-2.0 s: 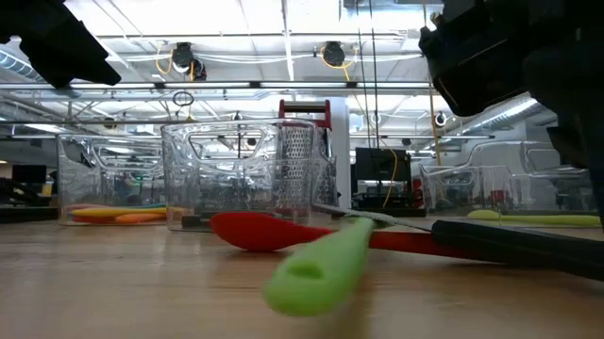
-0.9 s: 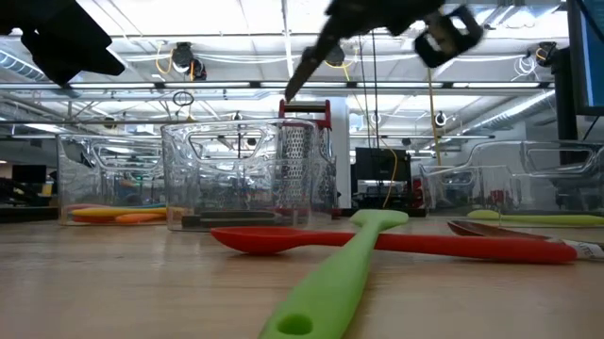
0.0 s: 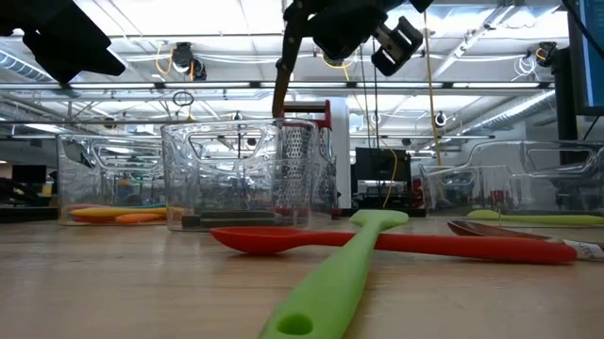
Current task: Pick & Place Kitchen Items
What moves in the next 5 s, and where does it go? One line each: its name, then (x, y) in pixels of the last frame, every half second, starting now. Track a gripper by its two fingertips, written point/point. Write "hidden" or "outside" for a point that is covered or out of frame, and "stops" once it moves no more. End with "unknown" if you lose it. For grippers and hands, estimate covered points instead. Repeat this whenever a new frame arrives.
black-handled knife: (290, 56) (264, 107) (271, 130) (277, 159) (267, 192) (261, 214) stops
robot's right gripper: (287, 17)/(296, 26) (261, 79)/(269, 88) (272, 109)/(280, 118) (286, 138)/(295, 146) (282, 155)/(293, 165) (272, 148)/(288, 164) (315, 71)/(317, 74) outside outside outside outside

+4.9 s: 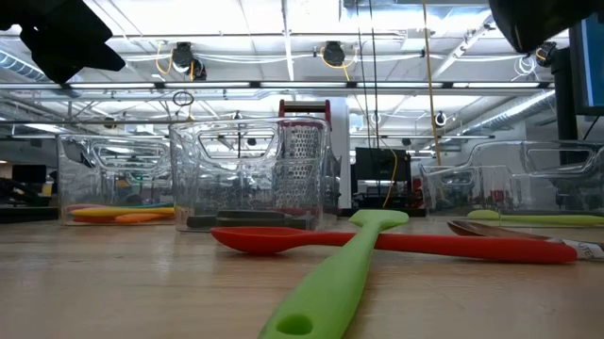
brown wooden spoon: (564, 246) (564, 246) (564, 246) (564, 246) (568, 245) (550, 174) (491, 49) (455, 35) (459, 95) (481, 125) (491, 145)
robot's left gripper: (125, 66)/(111, 39) (125, 66)/(111, 39) (125, 66)/(111, 40) (125, 66)/(111, 40) (125, 66)/(111, 40) (125, 66)/(111, 40) (125, 66)/(111, 40) (126, 65)/(111, 40) (140, 57)/(127, 40) (121, 21)/outside (122, 34)/(91, 8)
robot's right gripper: outside outside outside outside outside (570, 187)/(572, 188) (450, 14)/(451, 17) (435, 0)/(436, 2) (452, 90)/(454, 91) (473, 126)/(475, 126) (487, 137)/(489, 137)

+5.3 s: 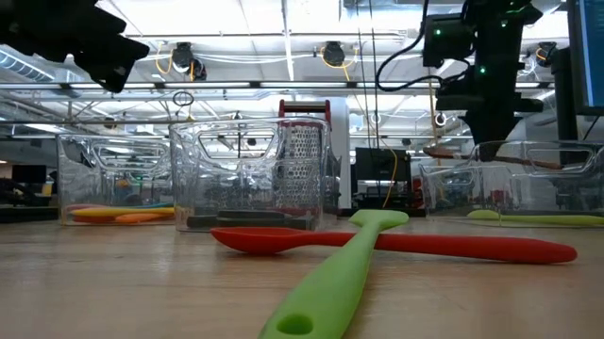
brown wooden spoon: (493, 158) (500, 165) (504, 198) (509, 215) stops
robot's left gripper: (147, 47)/(123, 26) (137, 34)/(114, 11) (136, 33)/(112, 10) (132, 32)/(107, 7) (131, 39)/(107, 15) stops
robot's right gripper: (492, 151)/(494, 151) (502, 154)/(504, 153) (507, 186)/(512, 185) (498, 185)/(509, 184) (450, 130)/(457, 134) (434, 64)/(436, 74) (456, 111)/(460, 128) (422, 137)/(429, 166) (414, 189)/(426, 214) (386, 211)/(399, 238) (376, 198)/(388, 227)

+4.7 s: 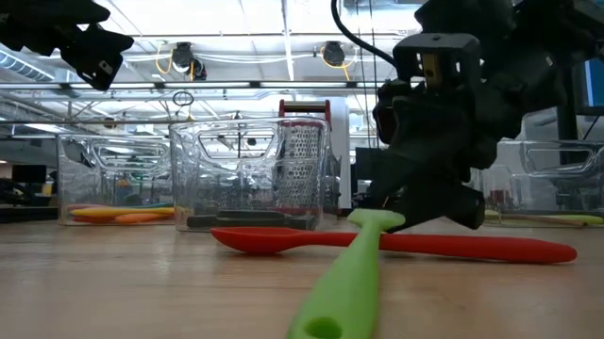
green silicone spatula: (351, 275) (346, 272) (351, 275) (376, 274) (375, 274) (360, 233) (339, 171) hidden hidden hidden hidden
robot's left gripper: (131, 40)/(107, 15) (131, 40)/(107, 15) (131, 40)/(107, 15) (131, 40)/(107, 15) (131, 40)/(107, 15) (131, 39)/(107, 12) outside outside outside outside outside
robot's right gripper: (375, 201)/(388, 229) (373, 193)/(384, 222) (379, 203)/(392, 230) (363, 213)/(376, 241) (373, 231)/(379, 243) (377, 210)/(378, 211) (362, 10)/(362, 11) outside outside outside outside

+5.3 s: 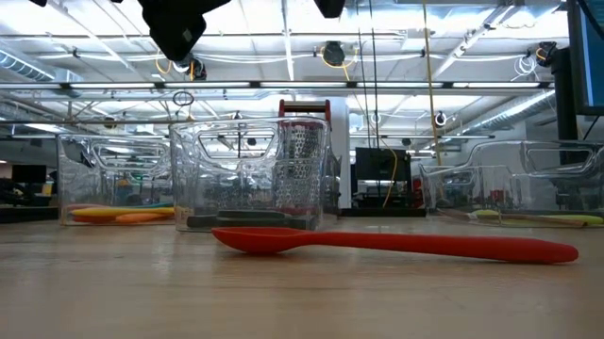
green silicone spatula: hidden hidden (149, 22) (190, 43) (184, 44) (179, 45) (184, 52) (186, 54) (188, 51) (187, 48) (181, 61)
robot's left gripper: outside outside outside (233, 15)/(233, 14) (216, 61)/(216, 61) (212, 44)/(212, 44) (212, 50)/(212, 49) (206, 53)/(206, 53) (211, 45)/(211, 45) stops
robot's right gripper: outside outside outside outside outside/(269, 14) outside/(262, 9) outside/(257, 3) outside/(256, 13) outside/(253, 10) outside/(255, 17) (252, 10)/(272, 44)

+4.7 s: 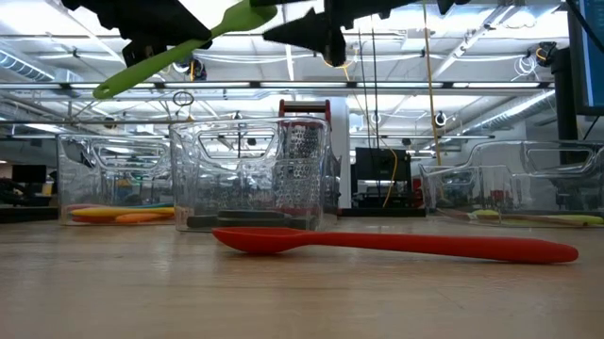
green silicone spatula: (187, 48) (176, 70) (166, 93) (156, 115) (136, 149) (126, 178) (126, 201) stops
robot's left gripper: (211, 38)/(211, 38) (209, 47)/(209, 47) (202, 57)/(202, 57) (177, 107)/(177, 107) (154, 147)/(154, 147) (148, 176)/(148, 176) (142, 185)/(150, 184) (162, 142)/(175, 136) (175, 59)/(175, 46) (147, 48)/(142, 33) (131, 62)/(122, 47)
robot's right gripper: outside/(261, 30) (251, 5)/(270, 40) outside outside/(287, 1) outside/(291, 12) outside/(291, 7) outside/(292, 6) outside/(293, 8) outside outside/(380, 66) (386, 186)/(363, 199)

